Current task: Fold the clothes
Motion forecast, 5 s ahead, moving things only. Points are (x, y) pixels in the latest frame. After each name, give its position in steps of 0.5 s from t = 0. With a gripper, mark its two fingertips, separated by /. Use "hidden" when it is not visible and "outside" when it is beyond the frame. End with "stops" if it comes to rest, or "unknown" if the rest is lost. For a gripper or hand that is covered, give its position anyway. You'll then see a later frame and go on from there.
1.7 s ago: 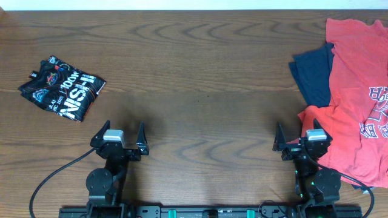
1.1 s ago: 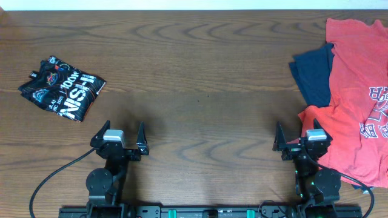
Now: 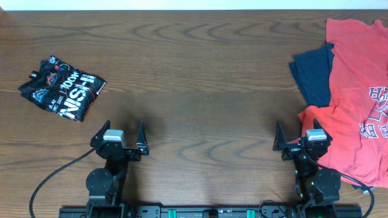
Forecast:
red printed T-shirt: (358, 108) (358, 108) (358, 108) (357, 108) (356, 108) (355, 94) (335, 93) (315, 96) (302, 98) (294, 98) (260, 91)
robot's left gripper: (111, 122)/(142, 124) (111, 123)/(142, 124) (111, 130)/(142, 129) (116, 132)/(146, 128) (118, 135)/(147, 131) (118, 134)/(147, 131) (119, 133)/(147, 129) (119, 132)/(147, 129) (132, 125)/(157, 118) (180, 143)/(203, 132) (218, 125)/(219, 125)
robot's right gripper: (278, 122)/(312, 120) (277, 122)/(311, 119) (287, 120)/(322, 121) (290, 131)/(321, 133) (303, 138)/(305, 138) (314, 103)/(314, 103) (252, 122)/(252, 122) (188, 117)/(188, 116) (223, 101)/(251, 90) (274, 97)/(306, 98) (276, 99)/(308, 101)

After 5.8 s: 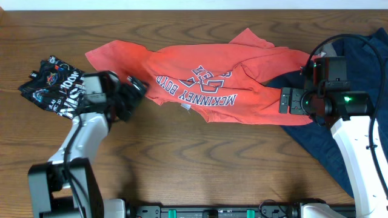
red printed T-shirt: (207, 80) (207, 80) (206, 80) (198, 84) (191, 86) (190, 86) (188, 88) (185, 90) (180, 93) stops
navy blue garment: (342, 109) (342, 109) (342, 109) (341, 109) (341, 109) (341, 109) (341, 109) (341, 109) (341, 109) (352, 113) (363, 121)
robot's left gripper: (138, 106)/(152, 87) (202, 123)/(218, 115) (214, 120)/(214, 120) (144, 116)/(145, 116) (125, 145)/(143, 126) (160, 148)/(172, 137) (179, 139)/(180, 139) (127, 143)/(127, 143) (117, 151)/(117, 150) stops
robot's right gripper: (281, 100)/(314, 102) (281, 101)/(314, 103) (281, 102)/(314, 104) (282, 102)/(315, 104) (282, 102)/(315, 104) (282, 103)/(315, 105) (282, 104)/(315, 106) (290, 109)/(304, 110) (281, 118)/(281, 118) (305, 88)/(306, 89) (348, 91)/(358, 100)

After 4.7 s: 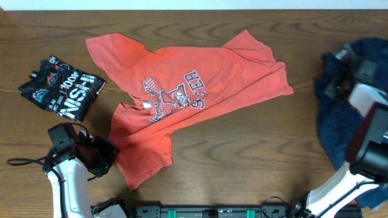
red printed T-shirt: (178, 94) (178, 94) (178, 94) (179, 94) (181, 97) (183, 100) stops
navy blue garment: (361, 116) (362, 123) (355, 120) stops
robot's right gripper: (341, 93)/(345, 96) (318, 83)/(331, 93) (268, 75)/(287, 77) (251, 66)/(274, 65) (266, 85)/(266, 85) (266, 52)/(271, 53) (264, 91)/(286, 96) (266, 112)/(287, 119) (273, 113)/(278, 115) (271, 110)/(278, 113) (273, 120)/(273, 120)

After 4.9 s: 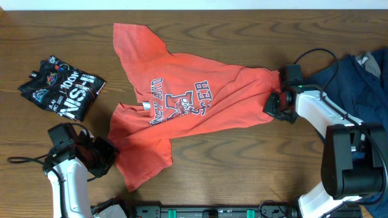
red printed T-shirt: (182, 101) (190, 98) (211, 92) (221, 75) (208, 39) (198, 14) (205, 59) (209, 86) (204, 85) (201, 84) (200, 82)
robot's left gripper: (117, 152)/(118, 151) (116, 125)/(116, 124) (84, 75)/(85, 75) (74, 57)/(75, 57) outside outside (122, 83)/(123, 83) (129, 152)/(130, 151) (113, 149)/(114, 149) (112, 111)/(113, 110) (117, 90)/(118, 89)
robot's right gripper: (273, 113)/(273, 113) (311, 83)/(311, 83) (347, 59)/(347, 59) (360, 45)/(360, 45) outside outside (316, 77)/(316, 77) (297, 140)/(297, 140) (309, 132)/(309, 132) (300, 106)/(300, 106) (293, 89)/(296, 90)

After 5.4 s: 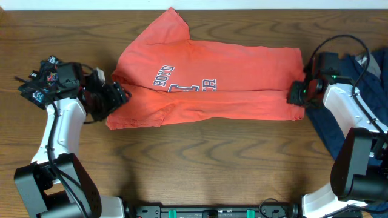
red printed T-shirt: (200, 80) (202, 81) (204, 82) (207, 83) (208, 84) (208, 84) (204, 90) (199, 106) (198, 110) stops
robot's left gripper: (115, 108)/(131, 96) (107, 128)/(125, 117) (110, 132)/(123, 123) (113, 132)/(122, 126) (117, 136)/(124, 132) (124, 128)/(128, 125) (117, 139)/(118, 139) (107, 159)/(108, 159) (91, 151)/(108, 139) (92, 137)/(109, 124) (92, 137)/(110, 124)
robot's right gripper: (288, 99)/(301, 102) (294, 113)/(309, 118) (300, 123)/(300, 123) (306, 126)/(307, 126) (306, 126)/(307, 126) (306, 126)/(307, 126) (307, 126)/(307, 127) (305, 146)/(306, 146) (303, 118)/(316, 124) (299, 125)/(314, 130) (296, 123)/(307, 129)

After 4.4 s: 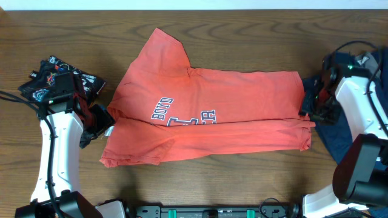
navy blue garment: (354, 120) (354, 120) (354, 120) (354, 120) (354, 120) (354, 120) (355, 121) (366, 125) (356, 122) stops
robot's left gripper: (91, 137)/(109, 124) (92, 137)/(110, 124) (92, 137)/(110, 124) (92, 137)/(110, 124) (92, 137)/(110, 124) (92, 137)/(110, 124) (92, 137)/(110, 123) (103, 121)/(122, 111) (111, 90)/(131, 84) (126, 52)/(144, 50) (136, 55)/(154, 54)
robot's right gripper: (301, 119)/(317, 124) (296, 124)/(308, 130) (297, 115)/(307, 121) (302, 115)/(302, 115) (294, 104)/(301, 107) (311, 89)/(311, 89) (316, 92)/(316, 92) (372, 95)/(372, 95) (315, 83)/(325, 91) (289, 93)/(300, 98) (279, 92)/(290, 96)

